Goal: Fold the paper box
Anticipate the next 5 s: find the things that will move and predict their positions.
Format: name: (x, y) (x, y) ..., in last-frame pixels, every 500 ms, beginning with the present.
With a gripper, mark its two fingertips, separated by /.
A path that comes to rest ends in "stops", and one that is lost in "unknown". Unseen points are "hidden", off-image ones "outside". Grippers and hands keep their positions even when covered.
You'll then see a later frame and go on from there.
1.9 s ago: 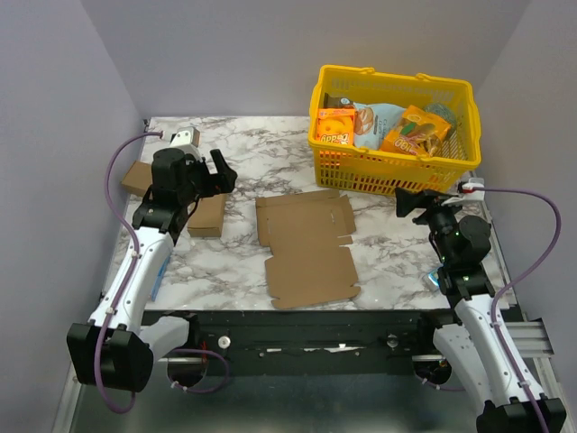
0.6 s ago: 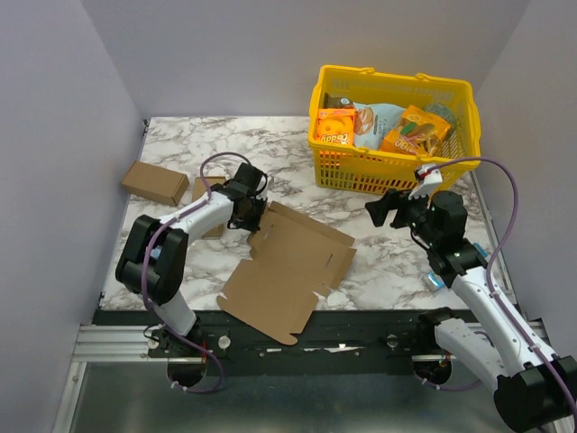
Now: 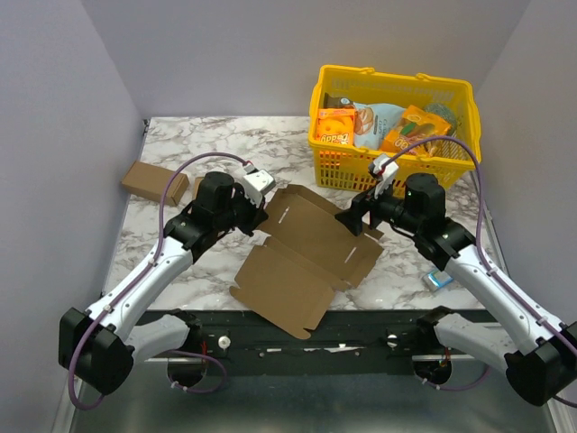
brown cardboard box blank: (306, 258) (307, 260) (311, 254) (315, 247) (318, 243) (315, 247) (314, 247) (308, 247) (309, 247) (311, 242) (313, 243)
robot's left gripper: (268, 215)/(268, 215) (271, 216)/(271, 216) (255, 206)/(276, 222) (255, 228)/(275, 231) (284, 260)/(288, 260) (294, 259)/(296, 259) (287, 253)/(301, 256) (264, 188)/(283, 186) (285, 186)/(301, 184) (295, 187)/(307, 186) (285, 199)/(304, 196)
robot's right gripper: (336, 215)/(355, 197) (333, 217)/(342, 207) (335, 217)/(335, 217) (343, 208)/(343, 208) (341, 209)/(341, 209) (319, 217)/(319, 217) stops

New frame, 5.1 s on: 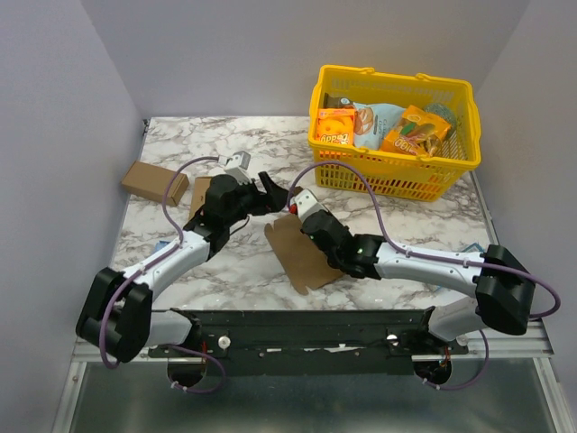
brown cardboard box blank: (313, 244) (322, 244) (323, 242) (318, 234) (318, 233) (318, 232) (321, 232) stops
robot's left gripper: (273, 195)/(292, 193) (269, 194)/(289, 207) (268, 190)/(289, 205) (270, 192)/(291, 207) (273, 184)/(289, 196) (278, 185)/(290, 194) (293, 191)/(293, 191) (292, 200)/(292, 200) (287, 209)/(287, 209) stops
robot's right gripper: (322, 220)/(322, 220) (321, 232)/(321, 232) (326, 219)/(326, 219) (321, 210)/(321, 210) (322, 206)/(322, 206) (322, 206)/(322, 206) (321, 210)/(338, 194) (342, 207)/(366, 208) (324, 212)/(338, 226) (329, 200)/(339, 217) (334, 201)/(337, 207)

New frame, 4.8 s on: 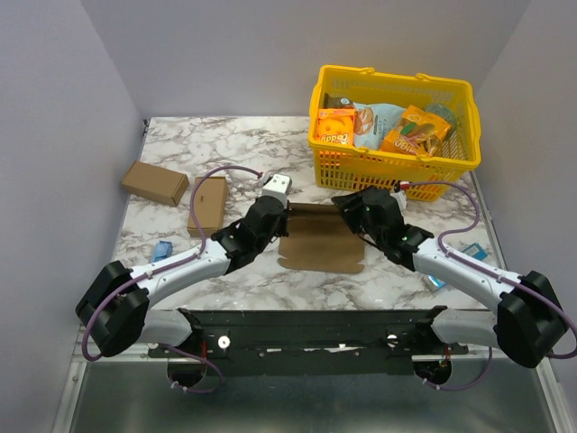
brown cardboard box blank: (323, 236) (328, 231) (331, 229) (345, 240) (345, 247) stops
robot's left gripper: (286, 213)/(286, 213) (285, 214)/(288, 215) (273, 201)/(299, 211) (276, 199)/(300, 210) (287, 206)/(309, 219) (296, 197)/(317, 210) (260, 199)/(284, 204) (264, 213)/(286, 218) (280, 221)/(299, 230) (290, 219)/(307, 230) (295, 213)/(312, 225)
robot's right gripper: (334, 199)/(340, 210) (336, 199)/(336, 199) (337, 196)/(337, 196) (351, 209)/(351, 209) stops

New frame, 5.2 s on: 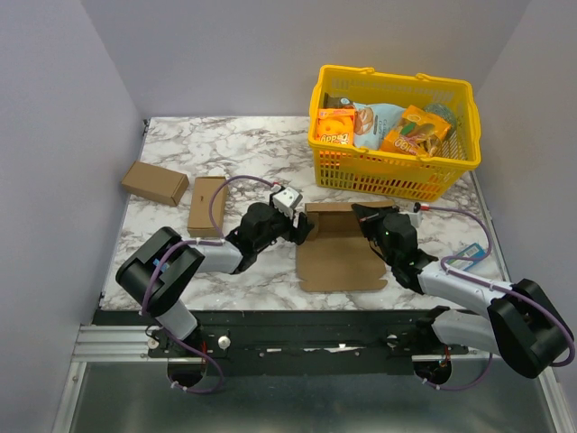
brown cardboard box blank: (343, 245) (341, 245) (336, 243) (333, 241) (333, 241) (334, 241) (334, 241) (334, 241) (330, 240) (315, 242) (310, 245)
robot's left gripper: (295, 209)/(313, 222) (300, 208)/(315, 218) (300, 207)/(307, 210) (301, 205)/(302, 205) (299, 206)/(303, 208) (287, 210)/(304, 217) (289, 210)/(306, 217) (300, 213)/(302, 214) (299, 213)/(300, 213) (275, 219)/(276, 220) (271, 225)/(271, 225)
robot's right gripper: (354, 207)/(354, 207) (354, 207)/(354, 207) (353, 206)/(353, 206) (353, 208)/(353, 208) (353, 209)/(353, 209) (353, 210)/(353, 210) (353, 210)/(353, 210) (353, 210)/(353, 210) (353, 211)/(354, 213) (353, 203)/(370, 213) (343, 203)/(360, 206)

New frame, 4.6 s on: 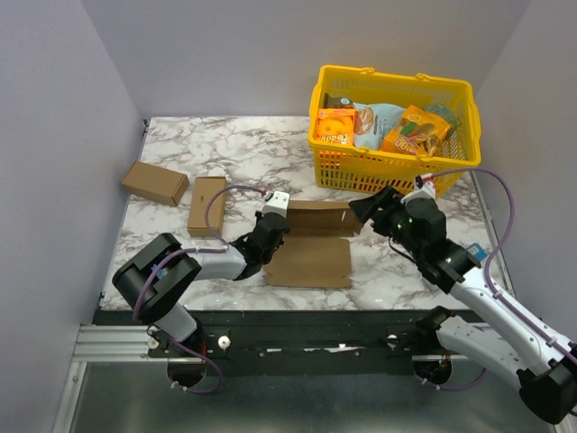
robot's right gripper: (352, 202)/(370, 211) (344, 202)/(360, 204) (334, 202)/(351, 202) (335, 211)/(352, 211) (330, 211)/(348, 213) (328, 209)/(340, 213) (331, 208)/(336, 212) (334, 210)/(334, 211) (334, 210)/(334, 211) (346, 212)/(358, 220) (342, 246)/(357, 250)

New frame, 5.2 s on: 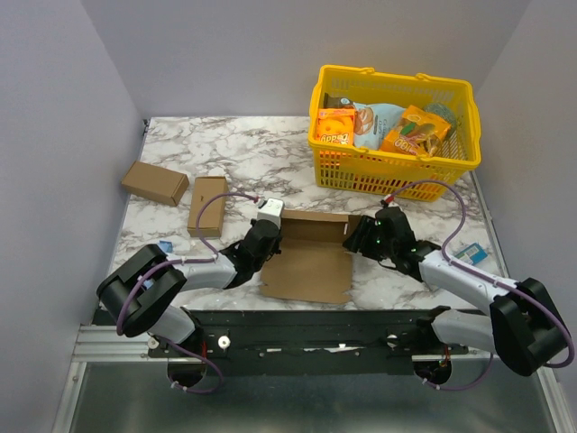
brown cardboard box blank: (309, 254) (309, 254) (308, 254) (306, 253) (304, 252) (303, 251) (304, 250) (298, 253) (298, 258) (300, 263) (306, 267)
robot's left gripper: (276, 230)/(276, 230) (276, 232)/(276, 232) (275, 231)/(275, 231) (275, 231)/(275, 231) (272, 230)/(272, 230) (266, 225)/(266, 225) (270, 227)/(270, 227) (271, 227)/(271, 227) (270, 227)/(270, 227) (280, 231)/(280, 231) (291, 232)/(291, 232)
robot's right gripper: (345, 243)/(359, 248) (346, 242)/(361, 247) (348, 244)/(354, 247) (336, 241)/(339, 242) (331, 240)/(336, 241) (336, 244)/(356, 246) (369, 214)/(384, 220) (343, 231)/(357, 234) (331, 238)/(345, 240) (342, 251)/(354, 253) (352, 248)/(361, 248)

